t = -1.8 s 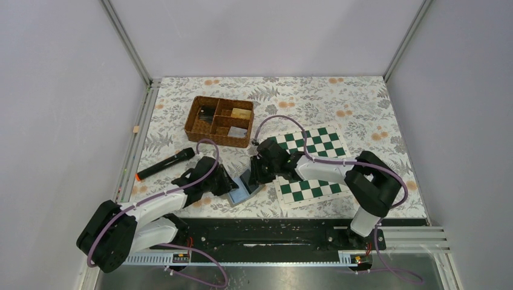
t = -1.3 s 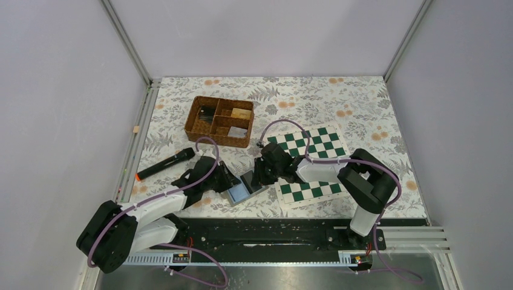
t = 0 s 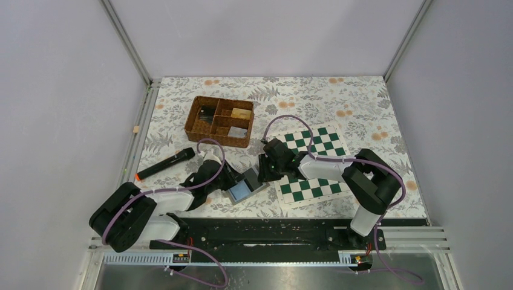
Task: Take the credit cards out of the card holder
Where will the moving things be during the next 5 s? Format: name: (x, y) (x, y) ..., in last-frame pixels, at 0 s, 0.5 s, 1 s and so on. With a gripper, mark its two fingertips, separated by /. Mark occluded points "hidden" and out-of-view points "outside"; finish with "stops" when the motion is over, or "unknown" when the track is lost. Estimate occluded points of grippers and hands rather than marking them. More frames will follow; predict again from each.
robot's right gripper: (259, 179)/(264, 178) (257, 180)/(259, 180) (256, 180)/(257, 180) (259, 180)/(261, 180) (251, 177)/(253, 177) (251, 181)/(252, 181) (251, 180)/(252, 180) stops

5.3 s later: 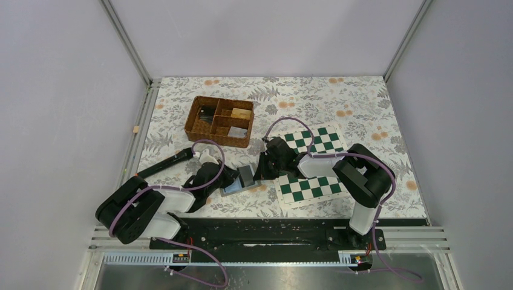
grey card holder with blue sleeves: (240, 180) (240, 182) (240, 182) (240, 182) (240, 182) (240, 182) (240, 182) (241, 182) (245, 185) (251, 188) (250, 188)
black credit card: (246, 176) (245, 178) (241, 180) (236, 182) (234, 183) (234, 184) (234, 184) (235, 185) (235, 186) (235, 185) (237, 175)
robot's left gripper: (239, 172)/(239, 172) (238, 177)/(238, 177) (233, 179)/(233, 179) (227, 181)/(227, 181) (225, 184)/(225, 184) (225, 184)/(225, 184) (225, 184)/(225, 184) (227, 185)/(227, 185) (226, 185)/(226, 185) (223, 182)/(227, 180) (220, 172)/(228, 167)
robot's right gripper: (254, 178)/(255, 178) (256, 178)/(257, 178) (257, 178)/(257, 178) (258, 179)/(259, 179) (254, 176)/(258, 175) (241, 168)/(247, 166) (231, 170)/(238, 168) (231, 175)/(236, 173) (232, 178)/(234, 177) (232, 179)/(232, 179) (239, 171)/(239, 171)

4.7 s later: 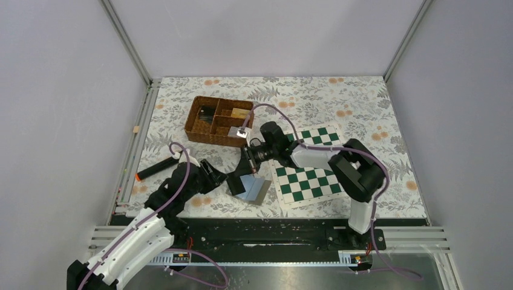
black credit card: (235, 183) (238, 167) (242, 162) (241, 162) (241, 162) (240, 161) (248, 169) (254, 176) (252, 169) (252, 164) (252, 162)
robot's left gripper: (219, 179)/(226, 175) (221, 170)/(229, 164) (229, 172)/(236, 165) (237, 168)/(237, 167) (233, 162)/(233, 162) (236, 162)/(236, 162) (245, 172)/(245, 172) (249, 178)/(249, 178) (243, 167)/(246, 169) (244, 164)/(245, 164) (244, 164)/(244, 164)
robot's right gripper: (234, 175)/(234, 175) (240, 166)/(240, 166) (241, 166)/(241, 166) (238, 174)/(238, 174) (244, 186)/(250, 166) (246, 167)/(255, 157) (259, 158)/(265, 151) (256, 169)/(257, 168) (257, 162)/(257, 162) (259, 155)/(259, 155) (260, 153)/(260, 153)

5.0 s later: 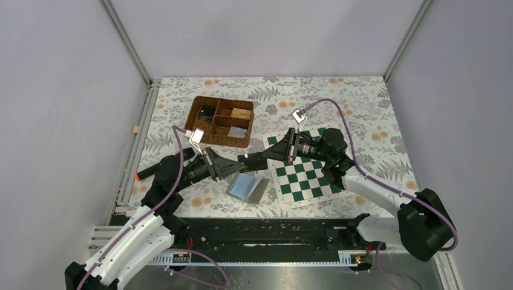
black credit card: (252, 162) (234, 142) (203, 117) (192, 104) (203, 108) (206, 110) stops
robot's left gripper: (244, 164)/(244, 164) (227, 140)/(227, 140) (197, 115)/(197, 115) (188, 100)/(188, 100) (199, 105)/(199, 105) (204, 107)/(204, 107) (204, 109)/(205, 108) (201, 108)/(206, 106) (199, 105)/(206, 103) (226, 111)/(234, 111) (229, 175)/(236, 174)
robot's right gripper: (261, 153)/(261, 153) (264, 153)/(268, 152) (270, 164)/(276, 160) (272, 165)/(281, 162) (269, 160)/(278, 157) (267, 159)/(277, 155) (266, 157)/(277, 154) (266, 156)/(276, 153) (266, 156)/(276, 153) (267, 159)/(282, 158) (248, 181)/(253, 181)

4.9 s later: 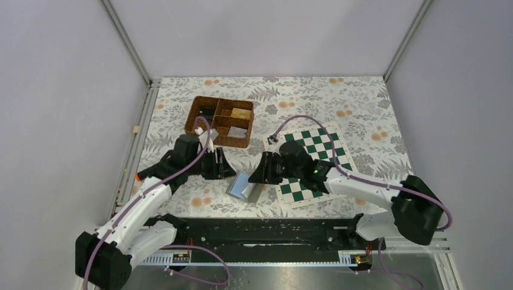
grey card holder with blue sleeves: (247, 187) (248, 188) (250, 188) (251, 188) (251, 188) (251, 189) (252, 189) (254, 189) stops
robot's left gripper: (228, 173)/(235, 173) (236, 177)/(241, 176) (233, 181)/(238, 180) (232, 185)/(233, 185) (232, 185)/(232, 185) (233, 188)/(234, 188) (235, 190)/(235, 190) (239, 186)/(239, 185) (237, 183)/(238, 183) (236, 189)/(236, 189) (236, 190)/(236, 190)
robot's right gripper: (249, 180)/(254, 180) (252, 192)/(257, 191) (256, 191)/(259, 190) (256, 187)/(259, 185) (258, 184)/(261, 183) (257, 185)/(261, 184) (256, 184)/(260, 184) (256, 185)/(260, 185) (250, 185)/(265, 183) (248, 189)/(267, 182) (249, 191)/(267, 183)

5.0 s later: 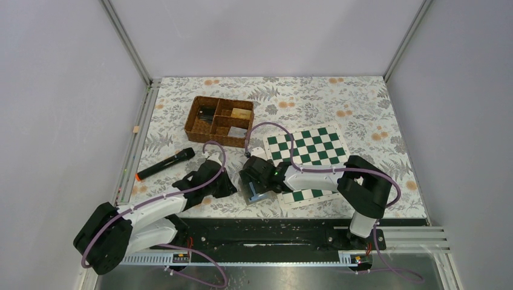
grey card holder with blue sleeves: (257, 189) (255, 191) (249, 193) (247, 193) (248, 192) (249, 193) (249, 193) (248, 194) stops
robot's left gripper: (236, 190)/(236, 189) (234, 187)/(236, 186) (233, 186)/(236, 185) (230, 191)/(232, 191) (226, 195)/(227, 195) (226, 197)/(226, 197) (226, 197)/(226, 197) (227, 192)/(227, 192) (230, 187)/(230, 187) (235, 190)/(235, 190) (239, 189)/(239, 189)
robot's right gripper: (249, 191)/(267, 183) (253, 190)/(264, 185) (245, 188)/(250, 187) (241, 189)/(252, 187) (236, 192)/(254, 186) (237, 196)/(255, 187) (241, 193)/(253, 187) (241, 193)/(251, 188) stops

